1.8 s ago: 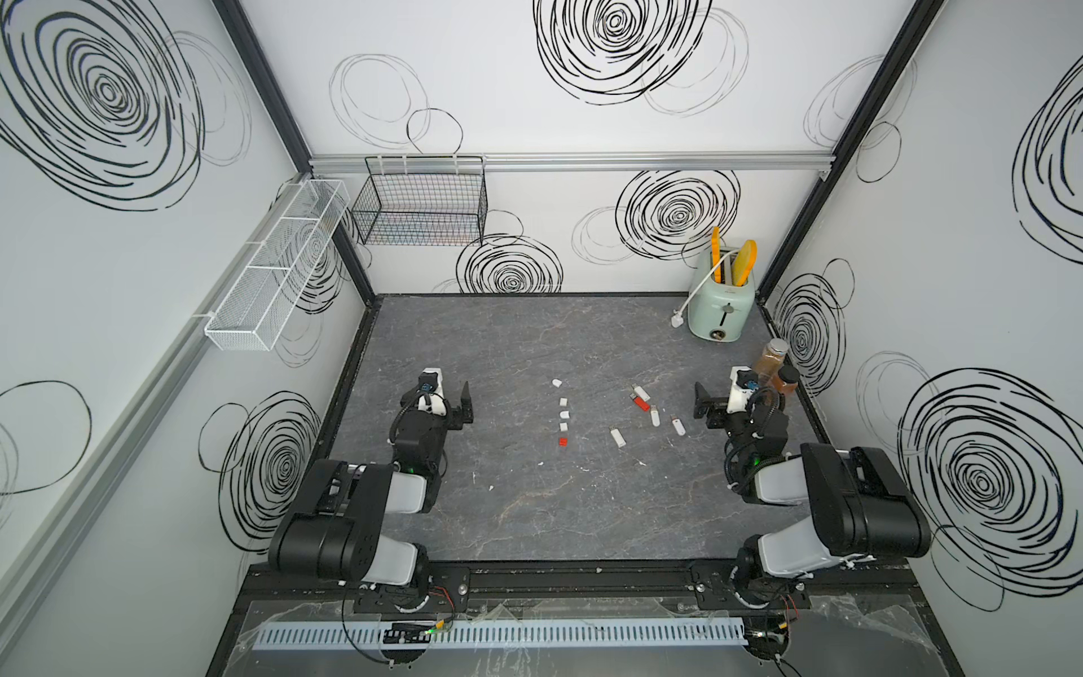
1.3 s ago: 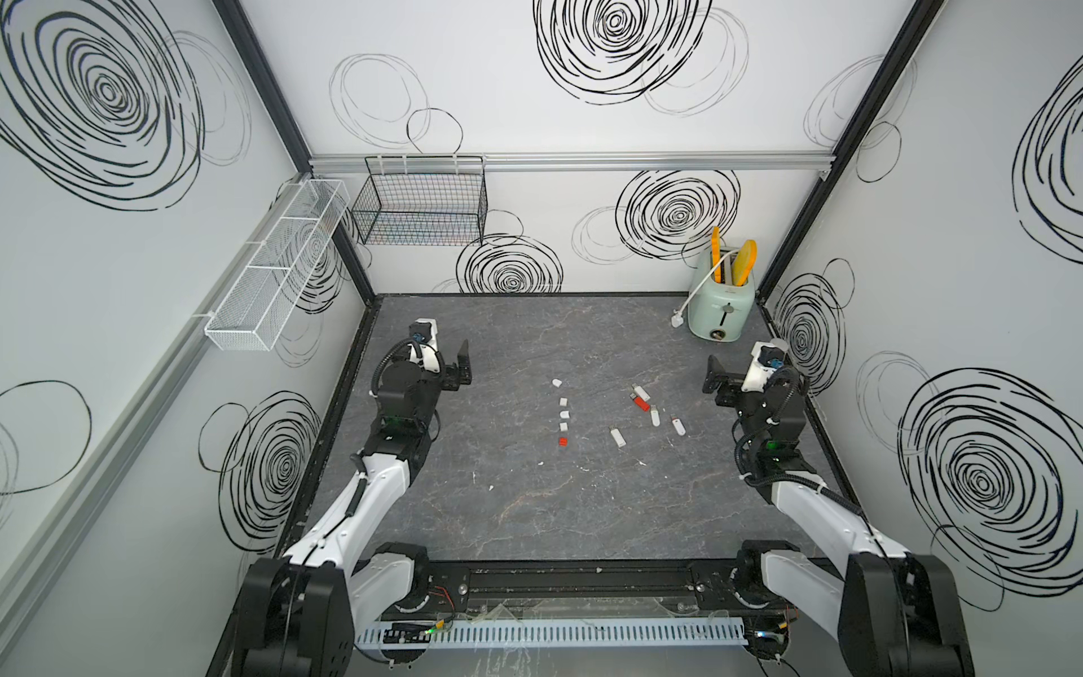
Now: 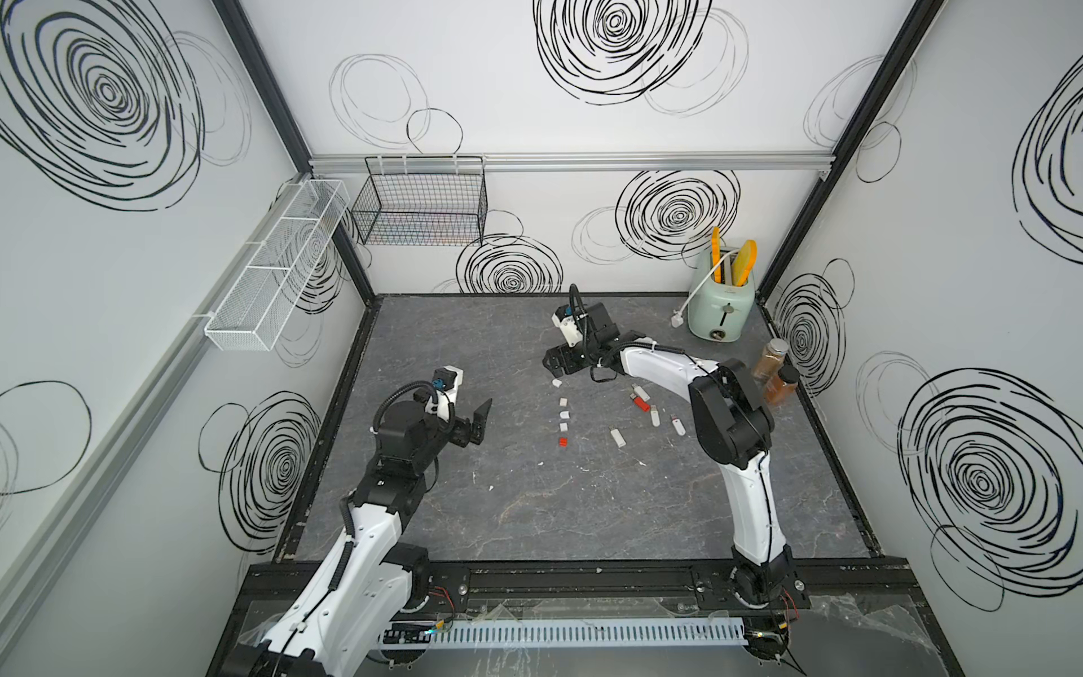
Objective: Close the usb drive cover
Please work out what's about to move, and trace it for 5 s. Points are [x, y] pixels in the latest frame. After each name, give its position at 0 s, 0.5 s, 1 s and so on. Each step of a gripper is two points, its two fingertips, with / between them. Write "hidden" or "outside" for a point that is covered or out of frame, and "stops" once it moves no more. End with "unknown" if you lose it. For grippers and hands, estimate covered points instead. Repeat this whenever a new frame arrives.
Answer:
left gripper: [491, 398]/[450, 393] [484, 394]/[443, 389] [491, 406]/[452, 398] [491, 407]/[452, 398] [491, 407]/[452, 399] [491, 408]/[452, 399] [491, 408]/[452, 399] [498, 406]/[460, 394] [520, 409]/[496, 399] [535, 420]/[520, 409] [544, 426]/[533, 414]
right gripper: [545, 364]/[557, 349] [545, 371]/[555, 357] [548, 384]/[555, 374] [550, 386]/[556, 378] [552, 388]/[556, 381] [553, 389]/[557, 384] [553, 389]/[557, 384] [557, 389]/[560, 384] [550, 403]/[553, 398] [547, 421]/[549, 416] [541, 425]/[543, 420]

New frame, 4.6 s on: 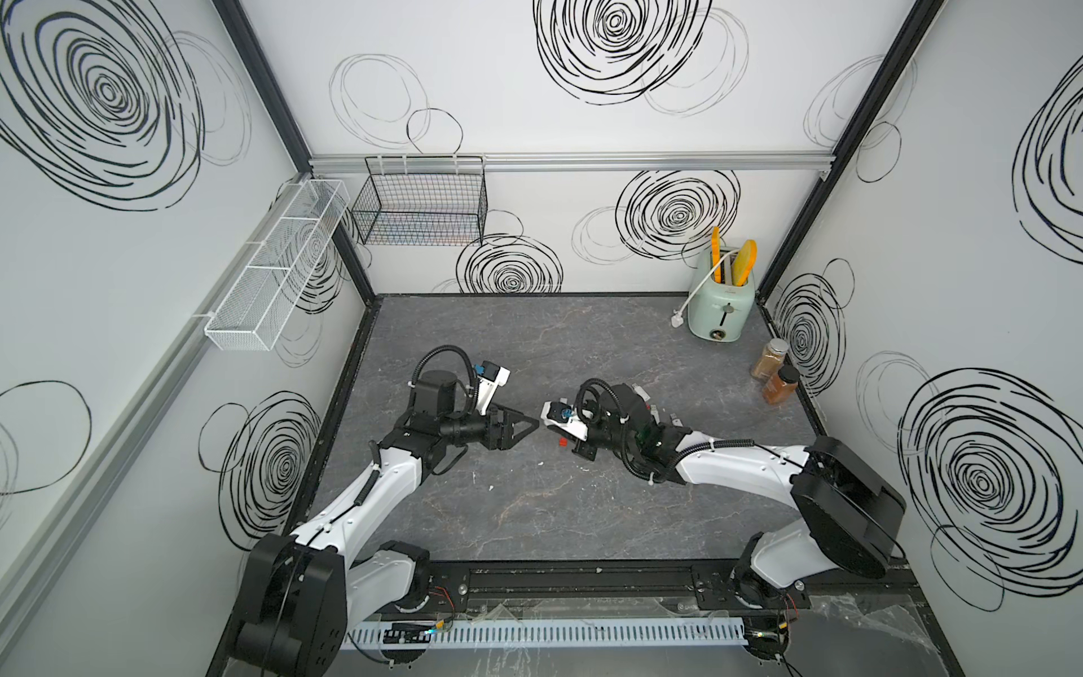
right gripper: [547, 425]/[548, 420] [540, 425]/[541, 420] [538, 425]/[540, 419] [544, 426]/[549, 417] [578, 423]/[592, 410] [621, 416]/[634, 406] [644, 412]/[660, 409] [646, 415]/[659, 414] stops

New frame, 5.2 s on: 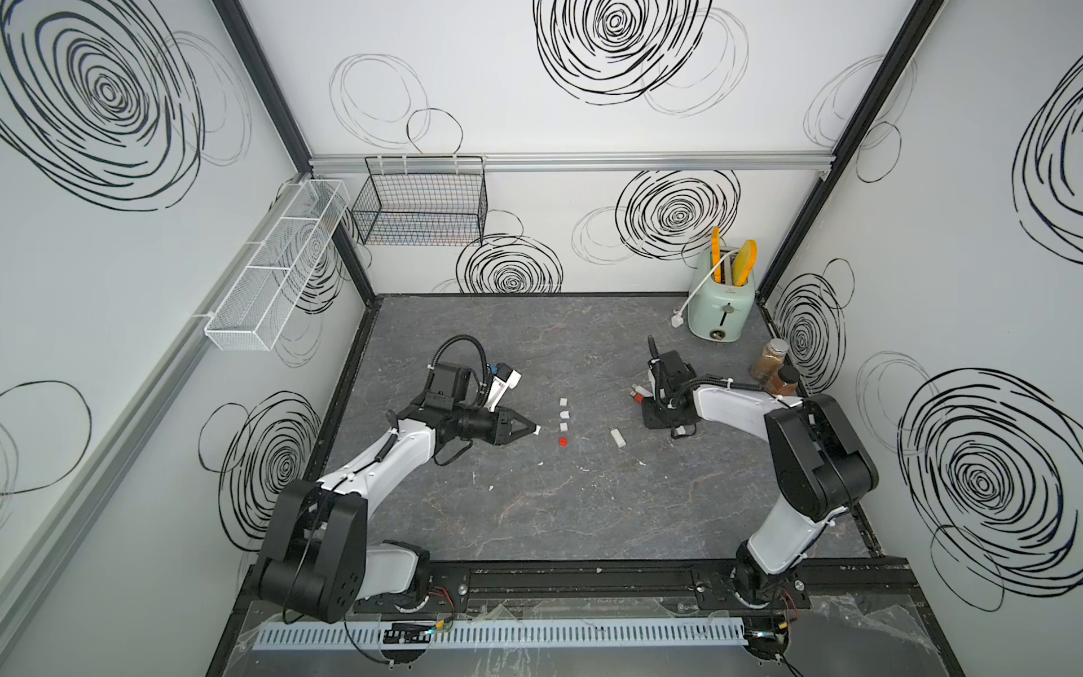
white usb cap: [536, 428] [542, 431] [548, 436] [552, 440] [552, 440] [551, 438] [549, 436] [547, 435] [552, 431] [554, 409] [555, 383]
left gripper: [536, 430]/[535, 425] [542, 432]/[540, 427] [548, 438]/[547, 433] [552, 442]/[552, 437] [552, 441]/[552, 436] [551, 440]/[551, 435] [549, 438]/[549, 432] [547, 437]/[547, 432] [552, 433]/[551, 428] [553, 411]/[552, 405] [553, 385]/[553, 378]
right gripper: [648, 423]/[655, 421] [614, 426]/[620, 422] [581, 437]/[584, 432] [562, 445]/[564, 440] [560, 445]/[562, 440] [560, 443]/[562, 438] [558, 441]/[559, 436] [555, 440]/[557, 435] [559, 436]/[562, 430] [582, 422]/[594, 411] [610, 406]/[632, 390]

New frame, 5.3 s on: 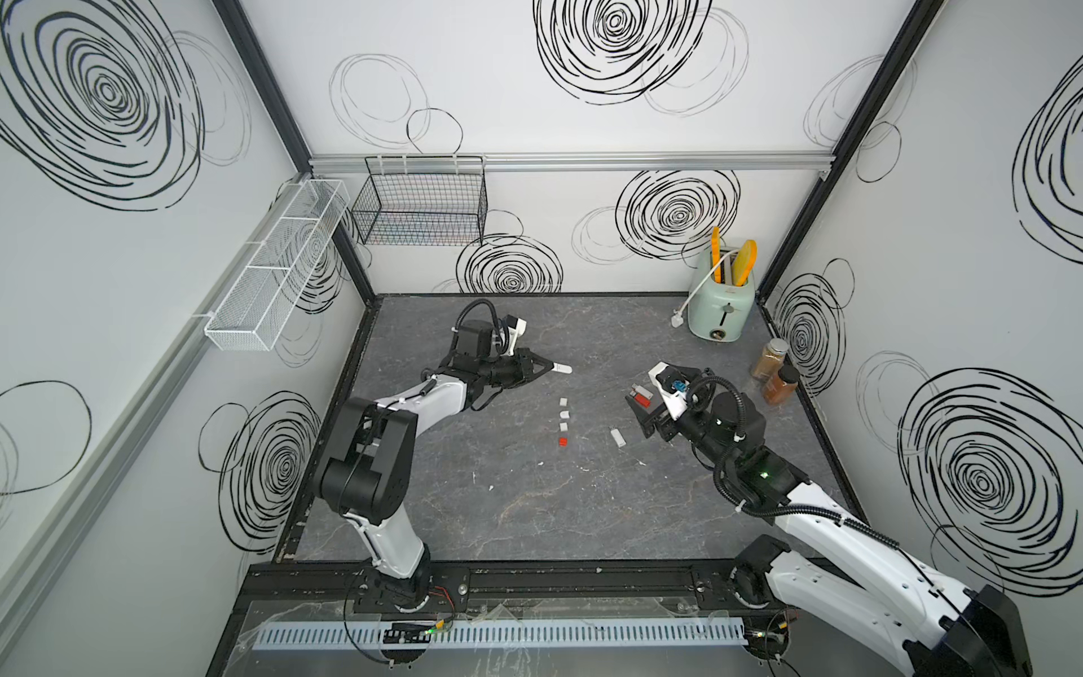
left gripper: [553, 369]/[553, 362] [563, 371]/[563, 366] [566, 373]/[566, 368] [564, 376]/[565, 370] [561, 377]/[565, 369] [545, 379]/[546, 369] [519, 381]/[515, 372] [504, 383]/[495, 375] stops
right gripper: [626, 396]/[655, 377] [631, 409]/[659, 390] [633, 415]/[660, 394] [633, 415]/[660, 394] [633, 415]/[660, 394] [630, 417]/[656, 396] [624, 420]/[650, 398] [610, 418]/[633, 398] [583, 410]/[600, 393] [555, 403]/[567, 388] [547, 402]/[557, 390]

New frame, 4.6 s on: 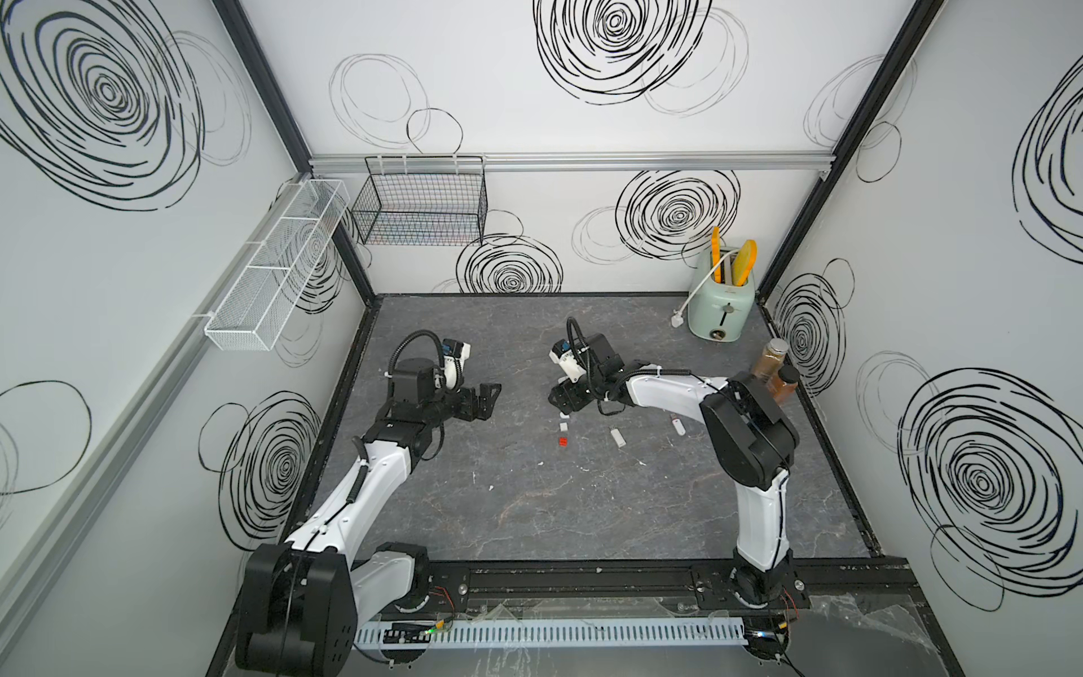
left gripper: [501, 388]/[489, 381] [501, 388]/[489, 381] [503, 388]/[489, 381] [503, 388]/[489, 381] [503, 388]/[489, 381] [503, 388]/[489, 381] [503, 388]/[489, 381] [508, 389]/[494, 383] [534, 399]/[524, 392] [562, 428]/[559, 417] [571, 438]/[569, 425]
right gripper: [550, 401]/[560, 388] [547, 403]/[557, 391] [547, 406]/[557, 396] [552, 408]/[558, 399] [557, 408]/[562, 403] [558, 406]/[562, 401] [558, 406]/[562, 401] [562, 401]/[567, 396] [578, 408]/[580, 403] [583, 433]/[584, 428] [572, 439]/[574, 434]

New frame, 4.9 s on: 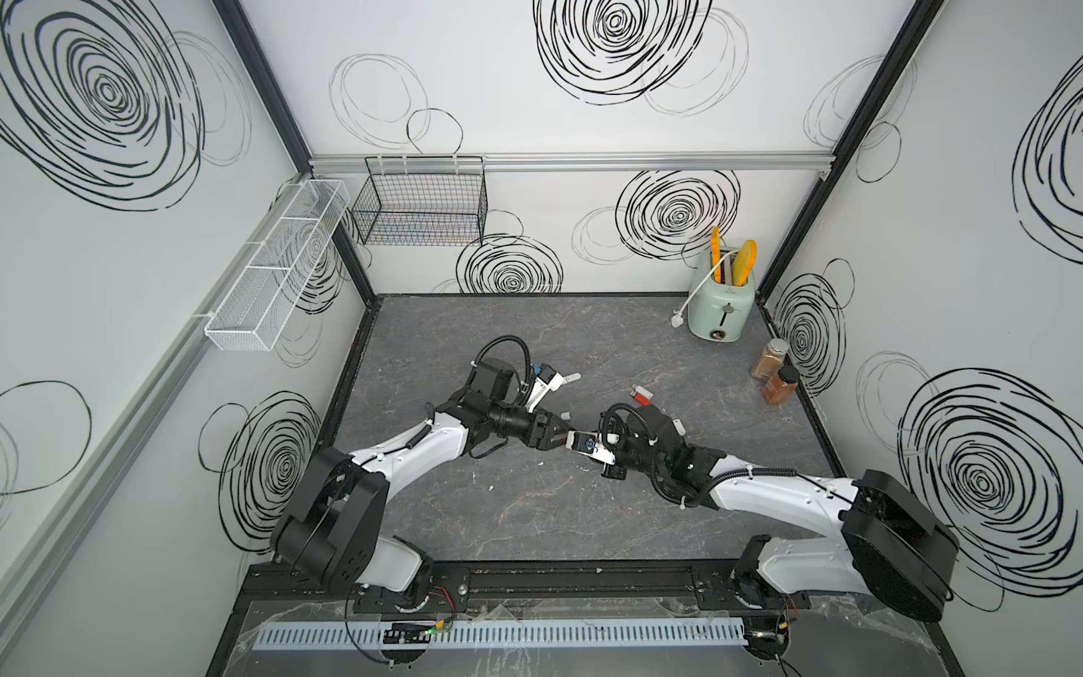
right gripper: [572, 440]/[574, 435] [574, 437]/[575, 432] [574, 437]/[576, 432] [575, 440]/[578, 429] [580, 438]/[592, 413] [602, 407]/[623, 394] [609, 419]/[624, 409] [609, 429]/[623, 423] [608, 436]/[621, 431] stops

